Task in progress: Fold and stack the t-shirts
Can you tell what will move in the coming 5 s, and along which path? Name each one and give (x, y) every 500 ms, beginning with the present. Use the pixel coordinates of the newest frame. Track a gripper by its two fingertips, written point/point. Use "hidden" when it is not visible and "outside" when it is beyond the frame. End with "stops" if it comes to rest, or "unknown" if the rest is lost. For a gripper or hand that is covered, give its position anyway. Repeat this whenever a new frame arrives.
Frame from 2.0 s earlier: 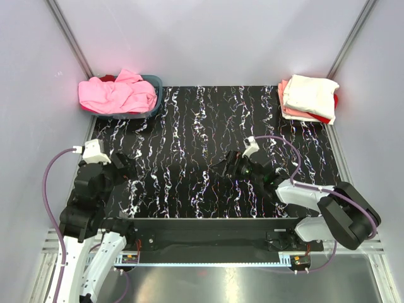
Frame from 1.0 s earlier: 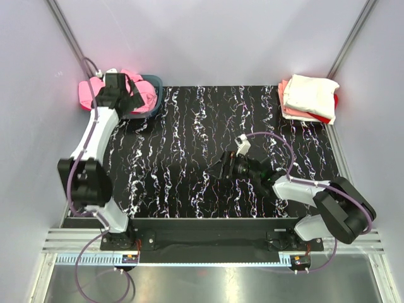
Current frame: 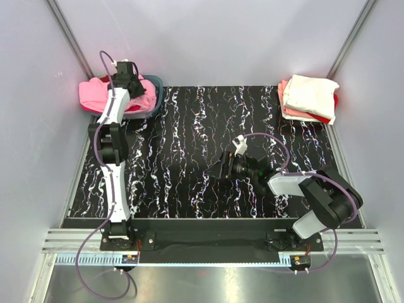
pink t-shirt: (117, 94) (139, 68) (148, 97) (178, 96) (203, 69) (211, 69) (209, 93) (208, 108) (213, 111) stops
translucent blue plastic basket: (125, 98) (156, 106) (184, 111) (193, 114) (206, 124) stops
blue t-shirt: hidden (148, 102) (178, 120) (190, 123) (198, 124) (199, 127) (198, 125) (198, 122) (198, 120) (197, 117) (197, 116)
magenta t-shirt: (116, 101) (142, 86) (156, 107) (180, 107) (205, 93) (211, 99) (204, 116) (199, 123) (202, 122) stops
dark red t-shirt: (114, 90) (151, 76) (153, 110) (177, 108) (214, 92) (209, 100) (204, 119) (201, 125) (200, 121) stops
robot's left gripper: (143, 92)/(143, 92) (122, 44)/(122, 43) (147, 71)/(148, 71) (191, 71)/(192, 71) (189, 42)/(190, 42) (198, 37)/(199, 37) (202, 64)/(203, 64) (205, 89)/(212, 90) (179, 96)/(196, 96) (162, 101)/(178, 97) (173, 109)/(174, 109)

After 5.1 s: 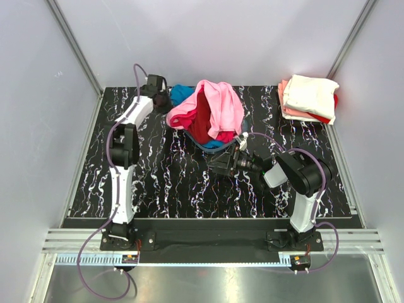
pink t-shirt: (213, 108) (171, 98) (138, 90) (139, 90) (139, 90) (139, 90) (139, 90) (136, 81) (125, 65) (109, 95) (147, 97)
translucent blue plastic basket: (208, 122) (170, 113) (140, 106) stops
blue t-shirt: (197, 116) (159, 110) (129, 104) (130, 106) (124, 106) (119, 106) stops
magenta t-shirt: (203, 121) (168, 110) (139, 101) (141, 101) (141, 101) (141, 101) (141, 101) (142, 99) (143, 96) stops
dark red t-shirt: (201, 119) (167, 109) (140, 102) (143, 104) (143, 104) (143, 104) (143, 104) (146, 105) (152, 107) stops
robot's left gripper: (171, 112)/(172, 111) (115, 122)/(116, 121) (102, 113)/(103, 111) (89, 128)/(102, 113) (93, 105)/(107, 93) (136, 95)/(151, 87) (151, 93)/(152, 92) (150, 77)/(150, 77) outside outside outside
robot's right gripper: (209, 165)/(213, 170) (209, 166)/(213, 170) (210, 166)/(213, 170) (210, 166)/(213, 172) (211, 166)/(214, 173) (212, 166)/(215, 175) (212, 167)/(215, 175) (212, 167)/(215, 176) (212, 167)/(215, 176) (212, 168)/(215, 177) (226, 151)/(230, 158)

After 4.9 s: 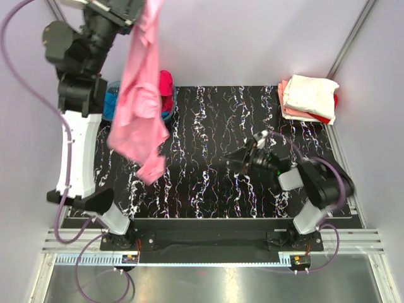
pink t-shirt: (139, 101) (208, 70) (206, 130) (205, 164) stops
robot's left gripper: outside (160, 42)/(160, 42) (137, 152)/(151, 141) (203, 182)/(221, 186) (234, 184)/(248, 193) (229, 182)/(241, 190) (225, 183)/(225, 183) (193, 182)/(193, 182) (172, 185)/(172, 185) (170, 189)/(170, 189) (169, 192)/(169, 192)
robot's right gripper: (224, 158)/(227, 166) (262, 115)/(282, 117) (264, 148)/(285, 155) (261, 154)/(282, 161) (271, 152)/(292, 161) (268, 155)/(288, 164) (264, 155)/(285, 163) (252, 157)/(267, 164) (246, 146)/(256, 152) (241, 150)/(251, 154) (235, 156)/(246, 158)

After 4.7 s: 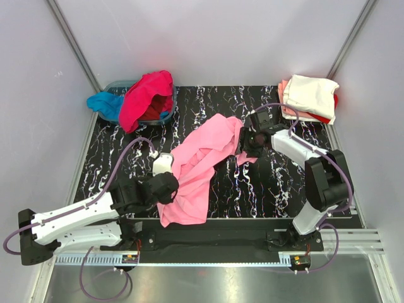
pink t-shirt: (202, 165) (202, 165) (202, 165) (209, 159) (221, 166) (237, 187) (233, 187) (222, 181) stops
robot's left gripper: (170, 190)/(170, 190) (169, 193)/(169, 193) (168, 193)/(168, 193) (158, 164)/(158, 164) (104, 119)/(104, 119) (99, 127)/(99, 127) (161, 112)/(161, 112) (142, 125)/(160, 127) (149, 163)/(165, 162) (162, 175)/(174, 173) (166, 174)/(177, 172)
robot's right gripper: (236, 154)/(247, 156) (233, 158)/(243, 159) (238, 162)/(238, 162) (263, 122)/(263, 122) (350, 118)/(350, 118) outside (290, 82)/(291, 82) (260, 115)/(277, 120) (264, 144)/(273, 149) (261, 141)/(269, 145) (264, 139)/(264, 139)

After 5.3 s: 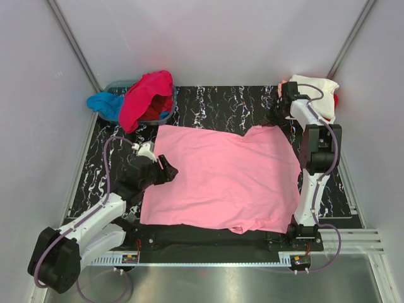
pink t-shirt: (222, 179) (224, 173) (226, 167) (226, 165) (226, 165) (226, 165) (226, 165) (226, 165) (223, 165) (223, 164) (224, 162)
robot's left gripper: (167, 173)/(177, 170) (168, 171)/(177, 169) (168, 171)/(176, 168) (167, 171)/(176, 169) (167, 172)/(176, 169) (161, 181)/(171, 178) (151, 217)/(167, 211) (148, 219)/(163, 212) (153, 213)/(153, 213) (153, 190)/(153, 190) (151, 185)/(151, 185)
robot's right gripper: (261, 125)/(261, 125) (246, 112)/(246, 112) (244, 103)/(244, 103) (239, 89)/(251, 98) (245, 95)/(263, 106) (252, 200)/(271, 211) (250, 203)/(269, 214) (247, 202)/(266, 212) (247, 205)/(266, 214) (246, 214)/(268, 219) (246, 220)/(265, 222)

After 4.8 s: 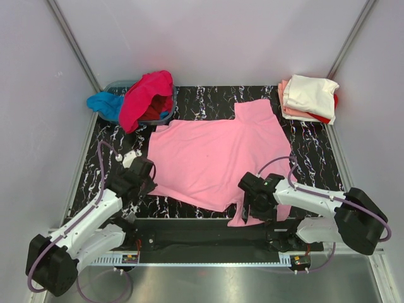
robot's left gripper: (152, 186)/(152, 186) (150, 184)/(150, 184) (150, 185)/(150, 185) (152, 174)/(152, 174) (155, 177)/(155, 177) (156, 179)/(156, 179) (156, 181)/(156, 181) (155, 183)/(155, 183) (147, 192)/(147, 192) (146, 181)/(146, 181) (147, 162)/(149, 162)
robot's right gripper: (246, 223)/(264, 226) (247, 219)/(260, 219) (253, 210)/(253, 210) (241, 158)/(255, 161) (257, 186)/(269, 189) (251, 191)/(268, 196) (259, 185)/(262, 186) (266, 175)/(266, 175) (285, 190)/(285, 190) (283, 176)/(283, 176) (279, 164)/(280, 164)

